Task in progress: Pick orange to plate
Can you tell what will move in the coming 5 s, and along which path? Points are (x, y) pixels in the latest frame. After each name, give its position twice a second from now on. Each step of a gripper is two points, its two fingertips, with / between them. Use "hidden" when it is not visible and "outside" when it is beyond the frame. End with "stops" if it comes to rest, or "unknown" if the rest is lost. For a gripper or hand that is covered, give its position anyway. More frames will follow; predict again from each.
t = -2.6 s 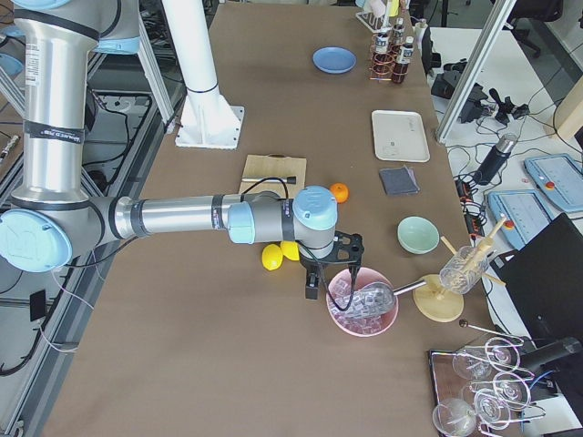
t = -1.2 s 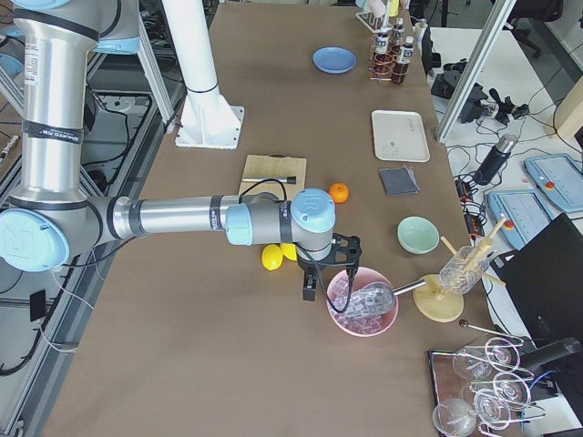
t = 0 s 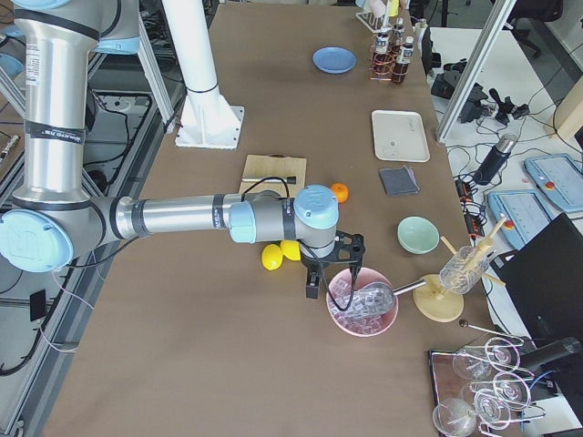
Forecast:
blue plate: (334, 60) (334, 60) (334, 60) (334, 60) (334, 60) (333, 60) (332, 60) (331, 59) (332, 68) (334, 79) (335, 90)
robot's left gripper: outside outside (335, 11)/(333, 17) (333, 32)/(331, 38) (331, 44)/(329, 50) (329, 52)/(327, 57) (330, 51)/(330, 53) (332, 50)/(332, 50) (341, 47)/(341, 47) (338, 59)/(338, 59) (331, 80)/(331, 80)
robot's right gripper: (319, 261)/(314, 292) (325, 256)/(321, 287) (337, 240)/(334, 270) (344, 227)/(341, 255) (350, 215)/(346, 242) (350, 213)/(347, 239) (351, 210)/(347, 236) (352, 208)/(348, 233) (351, 200)/(348, 226) (354, 186)/(352, 210) (354, 174)/(353, 195)

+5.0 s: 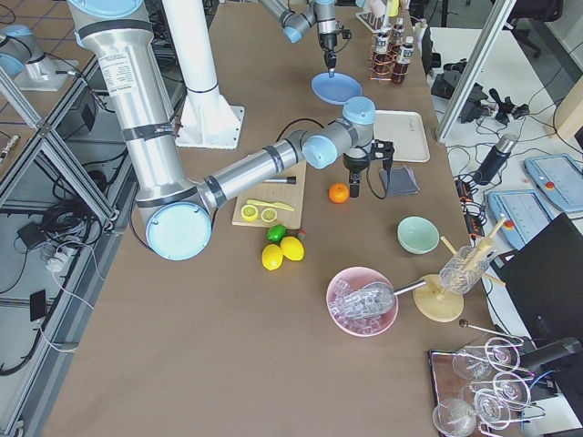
orange: (339, 192) (339, 192) (339, 192) (339, 192) (339, 192) (339, 192) (338, 193) (337, 189) (334, 176) (329, 158) (323, 139)
blue plate: (336, 88) (326, 108) (316, 126) (319, 127) (322, 129) stops
robot's left gripper: (331, 78)/(331, 78) (321, 98)/(321, 98) (310, 115)/(311, 115) (313, 116)/(313, 116) (318, 111)/(319, 113) (320, 102)/(324, 107) (322, 99)/(327, 104) (322, 97)/(327, 103) (328, 91)/(332, 97) (344, 57)/(344, 64) (348, 20)/(343, 28)
robot's right gripper: (355, 174)/(354, 196) (351, 173)/(351, 193) (348, 173)/(347, 193) (344, 172)/(343, 191) (343, 173)/(341, 192) (342, 180)/(342, 198) (343, 189)/(343, 207) (342, 187)/(342, 202) (342, 172)/(342, 187) (340, 152)/(340, 165) (330, 136)/(329, 148)

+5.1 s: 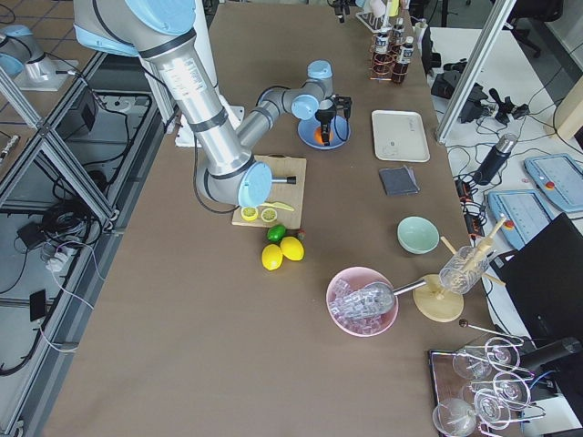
robot's left gripper: (348, 16)/(342, 23) (345, 1)/(341, 7) outside/(341, 5) outside/(341, 5) outside/(341, 5) outside/(342, 5) outside/(342, 5) outside/(336, 5) outside outside outside
robot's right gripper: (328, 133)/(327, 145) (323, 125)/(322, 135) (325, 123)/(325, 134) (328, 124)/(328, 135) (328, 122)/(327, 135) (330, 111)/(329, 125) (328, 105)/(327, 120) (340, 145)/(343, 162) (344, 199)/(352, 222) (325, 252)/(332, 281) (309, 271)/(312, 304)

